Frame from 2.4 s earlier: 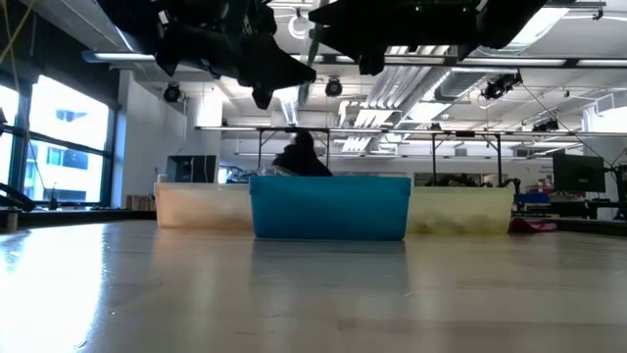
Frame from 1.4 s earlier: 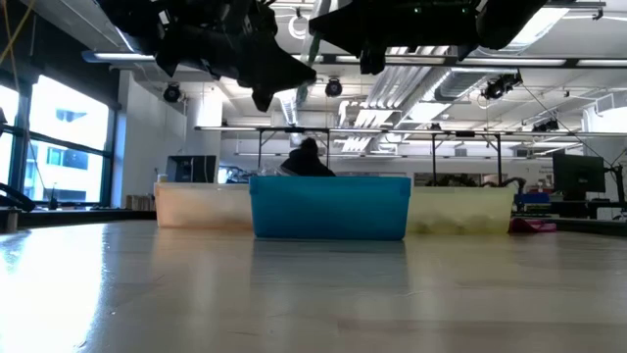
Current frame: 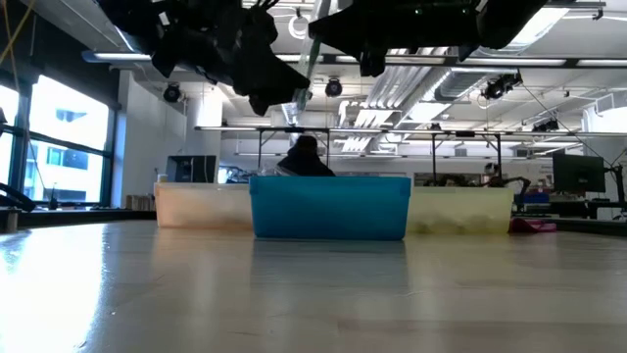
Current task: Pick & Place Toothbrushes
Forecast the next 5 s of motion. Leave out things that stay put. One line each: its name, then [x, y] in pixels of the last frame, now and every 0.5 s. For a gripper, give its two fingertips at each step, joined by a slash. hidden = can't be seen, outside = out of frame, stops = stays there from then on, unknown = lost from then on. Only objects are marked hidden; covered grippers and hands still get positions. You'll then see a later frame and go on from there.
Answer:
green and white toothbrush: [312, 47] [320, 73] [331, 107] [344, 153] hidden hidden hidden hidden hidden hidden hidden
robot's left gripper: [310, 96]/[308, 85] [282, 89]/[279, 80] [246, 101]/[243, 92] [247, 93]/[243, 82] [247, 93]/[242, 82] [244, 101]/[239, 89] [244, 101]/[240, 88] [245, 90]/[242, 71] [230, 32]/[219, 1] [165, 56]/[154, 25] [47, 10]/outside
robot's right gripper: [311, 28]/[311, 30] [314, 51]/[315, 52] [333, 90]/[335, 91] [345, 140]/[346, 140] [339, 162]/[344, 164] [327, 135]/[342, 144] [318, 88]/[319, 94] [317, 84]/[317, 85] [317, 82]/[317, 82] [315, 79]/[315, 80] [313, 70]/[313, 71]

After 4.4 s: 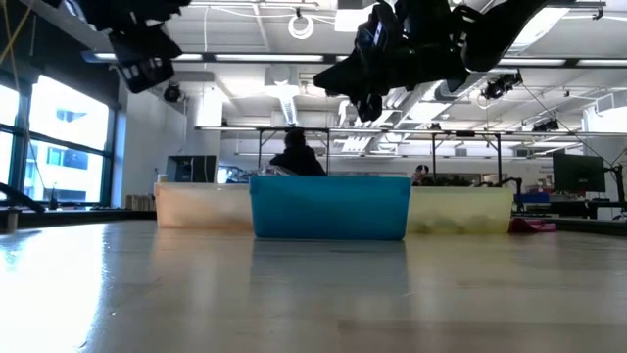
pink and white toothbrush: hidden hidden hidden hidden hidden hidden hidden hidden [86, 86] [190, 43] [270, 19]
robot's left gripper: [179, 54]/[170, 21] [70, 16]/outside outside outside outside outside outside outside [134, 94]/[133, 94] outside outside
robot's right gripper: [315, 80]/[315, 80] [313, 74]/[313, 74] [311, 58]/[311, 58] [308, 55]/[308, 55] [309, 55]/[309, 55] [309, 52]/[309, 52] [312, 40]/[312, 41] [323, 27]/[322, 27] [354, 15]/[354, 16] [343, 25]/[343, 25] [334, 22]/[334, 22]

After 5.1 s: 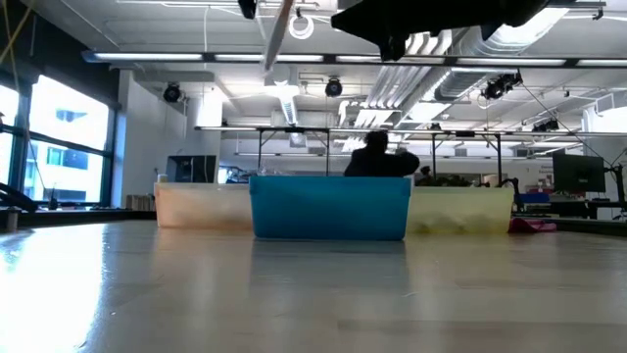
pink and white toothbrush: [283, 16] [296, 25] [305, 30] [314, 34] [317, 36] [317, 38] [318, 38] [321, 47] [334, 87] [344, 134] hidden
robot's left gripper: outside outside outside outside outside outside [332, 3]/outside outside [232, 19]/[224, 2] [229, 26]/[220, 9] [229, 26]/[220, 9]
robot's right gripper: [333, 21]/[333, 22] [321, 6]/[321, 22] [305, 5]/[305, 22] [305, 11]/[304, 26] [305, 29]/[305, 30] [305, 31]/[305, 32] [305, 31]/[305, 32] [305, 38]/[305, 39] [322, 97]/[322, 98] [338, 153]/[338, 154] [338, 178]/[342, 181]

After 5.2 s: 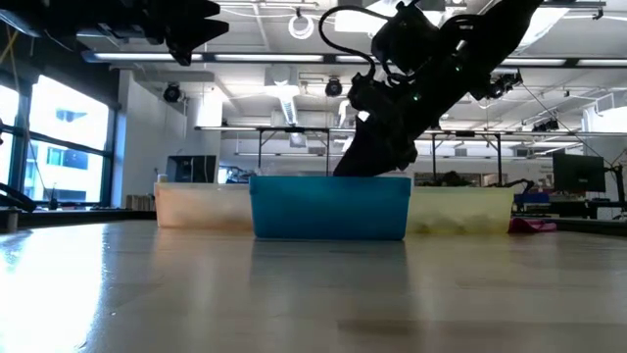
robot's left gripper: [229, 26]/[220, 9] [228, 28]/[220, 11] [228, 31]/[219, 13] [228, 31]/[219, 13] [226, 42]/[218, 22] [222, 35]/[213, 7] outside outside [22, 25]/outside outside outside
robot's right gripper: [336, 175]/[342, 180] [339, 107]/[341, 114] [358, 75]/[358, 75] [401, 24]/[401, 24] [425, 33]/[425, 33] [421, 46]/[421, 47] [421, 45]/[421, 45] [421, 44]/[421, 45] [421, 46]/[421, 46] [421, 48]/[421, 48] [421, 52]/[421, 52]

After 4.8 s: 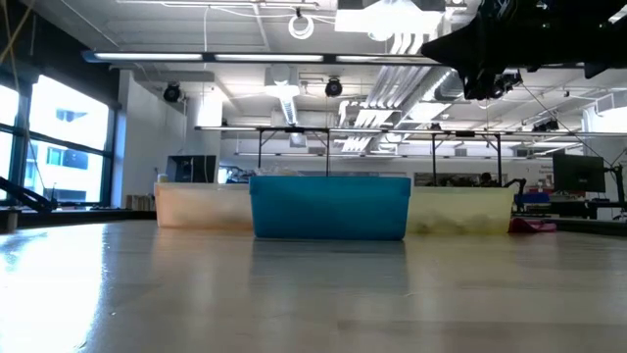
grey-white toothbrush: hidden hidden hidden hidden hidden [20, 196] [132, 148] [278, 95] [323, 106] [327, 159] hidden
robot's left gripper: outside outside outside outside outside outside [166, 146]/[162, 144] [307, 81]/[308, 78] [335, 95]/[337, 92] [332, 157]/[335, 156] [328, 176]/[338, 170]
robot's right gripper: [421, 50]/[421, 50] [421, 51]/[421, 52] [422, 47]/[422, 48] [424, 44]/[424, 44] [424, 44]/[424, 44] [424, 33]/[424, 34] [433, 11]/[433, 11] outside outside stops

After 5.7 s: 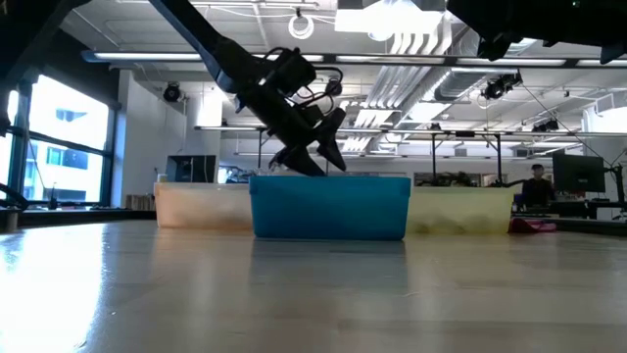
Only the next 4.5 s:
robot's left gripper: [325, 179]/[342, 169] [324, 181]/[341, 171] [335, 172]/[344, 167] [345, 155]/[347, 153] [335, 114]/[335, 114] [272, 66]/[272, 65] [209, 37]/[209, 37] [173, 44]/[173, 44] [153, 49]/[153, 49] [164, 98]/[164, 98]
robot's right gripper: [447, 4]/[447, 4] [447, 4]/[447, 4] [447, 4]/[447, 4] [447, 6]/[446, 6] [443, 29]/[443, 29] [442, 35]/[442, 35] [442, 36]/[442, 36] [442, 36]/[442, 36] [442, 40]/[442, 40] [449, 27]/[449, 27]

